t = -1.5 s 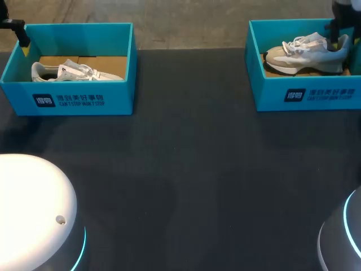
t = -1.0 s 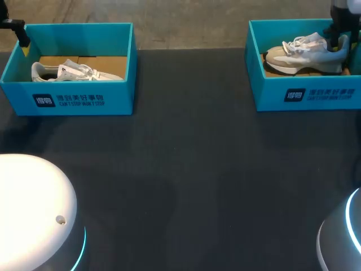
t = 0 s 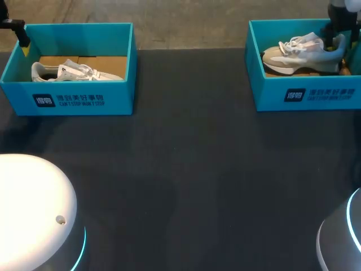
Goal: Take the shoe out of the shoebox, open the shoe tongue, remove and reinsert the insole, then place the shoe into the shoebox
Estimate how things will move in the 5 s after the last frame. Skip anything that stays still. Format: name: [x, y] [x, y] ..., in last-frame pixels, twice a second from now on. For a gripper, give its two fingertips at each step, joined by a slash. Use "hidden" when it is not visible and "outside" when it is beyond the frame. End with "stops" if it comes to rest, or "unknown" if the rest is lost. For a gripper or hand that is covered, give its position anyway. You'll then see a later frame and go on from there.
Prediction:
white and beige sneaker: [305, 54] [305, 54] [305, 54] [305, 51] [306, 47] [314, 31] [318, 16] [311, 6] [296, 22] [283, 44] [281, 54]
robot's right gripper: [333, 52]/[350, 48] [331, 55]/[352, 51] [330, 58]/[348, 55] [339, 56]/[343, 55] [344, 46]/[349, 45] [359, 29]/outside outside outside [349, 25]/[355, 24] [338, 50]/[344, 49] [337, 61]/[343, 60]

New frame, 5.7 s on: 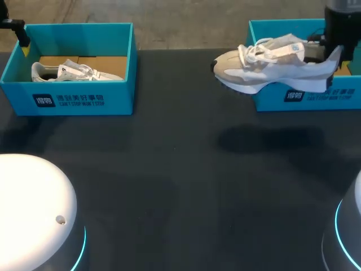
white and beige sneaker: [276, 66] [261, 98] [247, 119] [238, 124] [215, 147] [202, 169] [197, 181] [195, 183] stops
robot's right gripper: [332, 69]/[338, 68] [316, 103]/[322, 103] [301, 122]/[306, 122] [293, 126]/[299, 126] [269, 147]/[275, 147] [256, 167]/[262, 167] [250, 176]/[255, 175] [246, 178]/[251, 178] [241, 178]/[253, 176] [228, 168]/[259, 164] [243, 156]/[274, 147]

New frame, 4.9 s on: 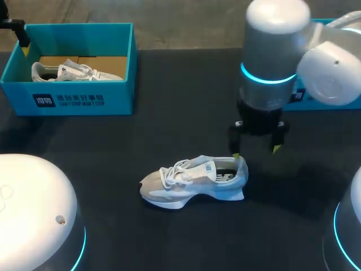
robot's right gripper: [238, 157]/[270, 151] [259, 152]/[286, 140] [260, 148]/[283, 137] [279, 148]/[291, 131] [283, 156]/[290, 136] [284, 157]/[291, 137] [287, 165]/[289, 140] [290, 172]/[288, 146] [290, 177]/[287, 150] [278, 180]/[274, 154] [261, 183]/[258, 158]

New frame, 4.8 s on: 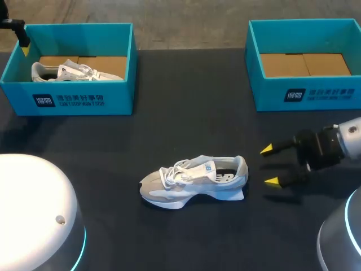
robot's left gripper: [24, 53]/outside [24, 53]/outside [24, 53]/outside [24, 53]/outside [24, 53]/outside [24, 53]/outside [24, 53]/outside [24, 53]/outside [26, 53]/outside [39, 54]/[7, 59] [47, 54]/[14, 61]
robot's right gripper: [267, 182]/[263, 157] [254, 185]/[251, 160] [245, 189]/[244, 165] [237, 191]/[237, 167] [232, 193]/[232, 168] [228, 193]/[227, 168] [225, 192]/[224, 169] stops

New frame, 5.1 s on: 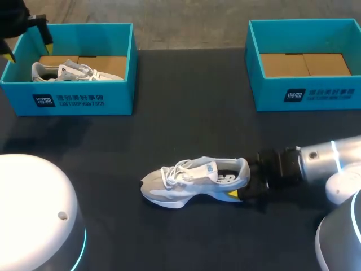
robot's left gripper: [48, 53]/[15, 60] [67, 53]/[35, 64] [100, 61]/[70, 76] [104, 60]/[75, 74] [127, 86]/[106, 106] [127, 93]/[121, 113] [140, 114]/[151, 129] [138, 121]/[163, 130] [151, 147]/[182, 152] [166, 156]/[199, 158] [177, 162]/[210, 163]

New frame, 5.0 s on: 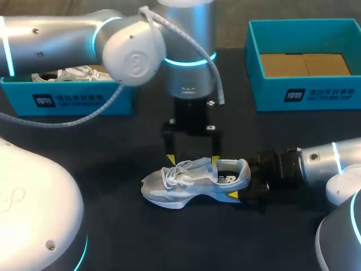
robot's left gripper: [177, 162]/[210, 163] [187, 167]/[219, 168] [189, 169]/[220, 172] [184, 170]/[213, 176] [180, 171]/[208, 176] [182, 169]/[198, 171] [180, 169]/[190, 169] [174, 170]/[176, 170] [154, 174]/[156, 174] [146, 184]/[150, 184] [128, 180]/[154, 176]

